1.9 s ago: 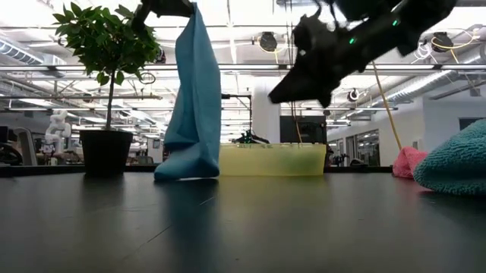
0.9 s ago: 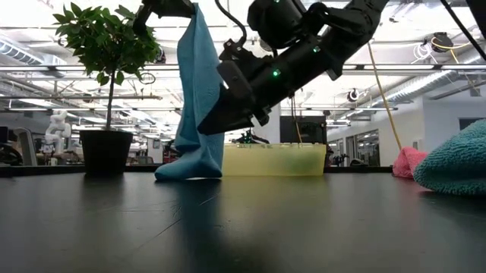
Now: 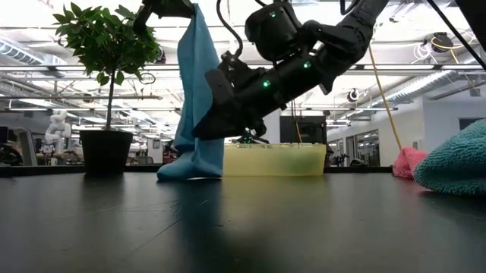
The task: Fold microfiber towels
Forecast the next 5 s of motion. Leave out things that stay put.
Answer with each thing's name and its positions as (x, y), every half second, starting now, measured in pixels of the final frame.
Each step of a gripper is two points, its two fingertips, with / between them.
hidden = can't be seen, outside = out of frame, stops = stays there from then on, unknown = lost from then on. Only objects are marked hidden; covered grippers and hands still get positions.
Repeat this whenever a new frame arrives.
light blue microfiber towel: (199, 106) (197, 106) (218, 103) (224, 105) (221, 110) (221, 108) (216, 106) (222, 120) (207, 134) (192, 146) (192, 153)
left gripper: (194, 14)/(196, 11) (188, 10)/(189, 7) (166, 7)/(169, 5) (160, 20)/(163, 18) (163, 44)/(166, 41) (159, 53)/(161, 51) (133, 51)/(136, 50) (90, 81)/(95, 80) (75, 99)/(80, 98) (80, 113)/(86, 111) (100, 127)/(105, 126)
right gripper: (198, 140)/(192, 133) (215, 119)/(212, 115) (270, 43)/(268, 41) (294, 26)/(292, 24) (295, 49)/(293, 46) (298, 45)/(296, 42) (323, 49)/(320, 46) (378, 56)/(373, 53) (366, 91)/(361, 88) (337, 120)/(332, 117) (319, 126)/(315, 123)

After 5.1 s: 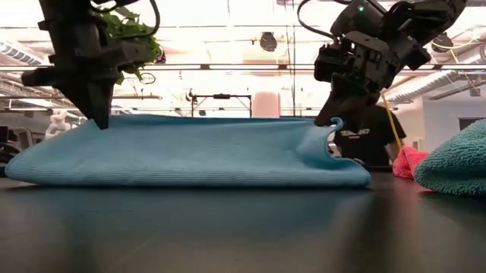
light blue microfiber towel: (194, 154) (245, 166) stops
left gripper: (102, 130)/(106, 128) (78, 147)/(94, 152) (119, 136)/(131, 139) (179, 129)/(191, 124) (191, 158)/(201, 152) (181, 166)/(196, 161) (179, 167)/(191, 163) (179, 156)/(184, 154) (177, 151)/(184, 149) (183, 164)/(195, 161) (184, 162)/(193, 159)
right gripper: (318, 127)/(314, 124) (326, 131)/(322, 128) (330, 136)/(326, 133) (330, 135)/(327, 132) (331, 136)/(327, 133) (330, 135)/(327, 132) (330, 135)/(326, 132) (332, 137)/(328, 134) (334, 139)/(330, 136) stops

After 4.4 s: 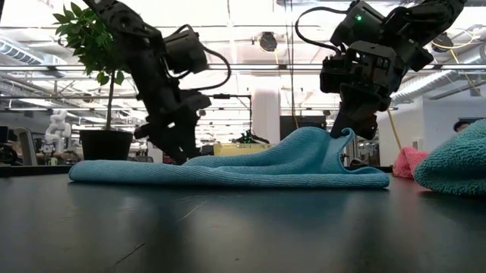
light blue microfiber towel: (245, 167) (244, 167) (243, 167) (235, 166) (220, 163) (209, 159) (190, 155) (175, 155) (191, 169) (200, 177) (200, 177)
left gripper: (182, 165)/(195, 161) (184, 162)/(193, 160) (185, 160)/(191, 158) (169, 140)/(172, 139) (144, 123)/(147, 122) (135, 111)/(139, 111) (117, 96)/(121, 95) (102, 91)/(106, 90) (100, 125)/(105, 122) (99, 143)/(105, 140) (50, 149)/(62, 145)
right gripper: (334, 139)/(330, 136) (336, 140)/(332, 137) (337, 141)/(333, 138) (337, 142)/(333, 139) (338, 140)/(334, 136) (338, 141)/(334, 138) (333, 145)/(330, 142) (333, 138)/(328, 134) (333, 136)/(329, 132) (339, 131)/(335, 127) (372, 107)/(367, 103)

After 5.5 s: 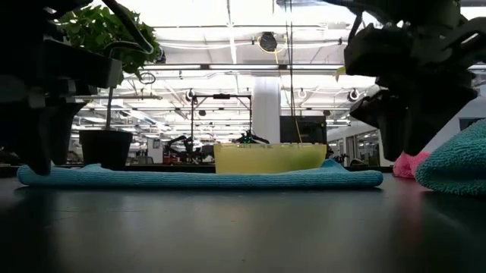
light blue microfiber towel: (200, 177) (200, 177) (200, 177) (200, 177) (200, 177) (199, 173) (203, 161) (209, 157) (212, 161) (213, 168) (213, 172)
left gripper: (43, 175)/(61, 165) (47, 174)/(64, 165) (5, 179)/(30, 170) (21, 178)/(43, 170) (24, 187)/(35, 178) (21, 177)/(28, 172) (42, 155)/(47, 154) (74, 147)/(79, 145) (87, 150)/(91, 148) (88, 155)/(94, 152) (98, 162)/(107, 159)
right gripper: (412, 155)/(390, 161) (397, 155)/(376, 159) (372, 165)/(354, 168) (378, 188)/(359, 180) (371, 183)/(365, 179) (366, 160)/(361, 156) (356, 139)/(351, 135) (344, 135)/(339, 131) (341, 140)/(337, 136) (334, 143)/(329, 139) (331, 144)/(326, 140)

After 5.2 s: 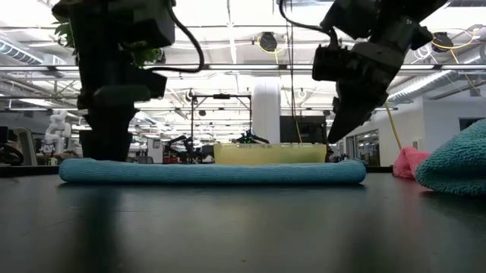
light blue microfiber towel: (213, 172) (209, 173) (205, 174) (216, 175) (224, 175) (224, 175) (224, 175) (224, 175) (224, 175) (227, 175) (251, 175)
left gripper: (105, 165)/(114, 163) (102, 169)/(115, 167) (100, 173)/(115, 171) (103, 174)/(117, 172) (111, 174)/(123, 172) (111, 174)/(123, 172) (111, 174)/(123, 172) (111, 174)/(123, 172) (111, 174)/(123, 172) (113, 174)/(124, 172) (121, 174)/(131, 171)
right gripper: (333, 144)/(328, 140) (335, 160)/(330, 156) (338, 175)/(332, 172) (352, 164)/(347, 161) (349, 140)/(345, 136) (355, 153)/(351, 150) (361, 166)/(357, 163) (366, 173)/(358, 170) (356, 172)/(346, 169) (349, 171)/(342, 168) (368, 170)/(362, 167)

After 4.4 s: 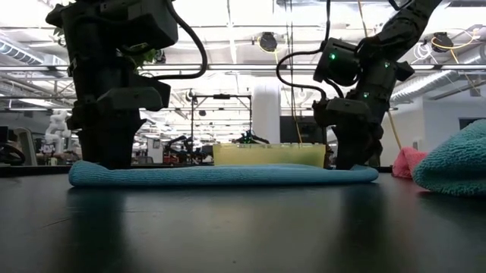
light blue microfiber towel: (222, 175) (246, 175) (270, 175) (267, 168) (275, 162) (283, 157) (277, 146) (264, 142) (249, 147) (239, 152) (236, 153)
left gripper: (111, 174)/(123, 172) (119, 174)/(130, 171) (128, 173)/(137, 171) (125, 174)/(135, 172) (132, 174)/(142, 172) (153, 173)/(162, 170) (188, 165)/(195, 162) (198, 164)/(204, 161) (190, 167)/(196, 165) (177, 154)/(183, 152) (163, 144)/(169, 142)
right gripper: (345, 171)/(338, 168) (364, 171)/(358, 168) (384, 170)/(377, 167) (367, 143)/(361, 141) (370, 125)/(365, 122) (354, 106)/(350, 102) (310, 83)/(306, 79) (266, 78)/(263, 75) (234, 92)/(231, 89) (223, 102)/(220, 99) (218, 104)/(215, 101)

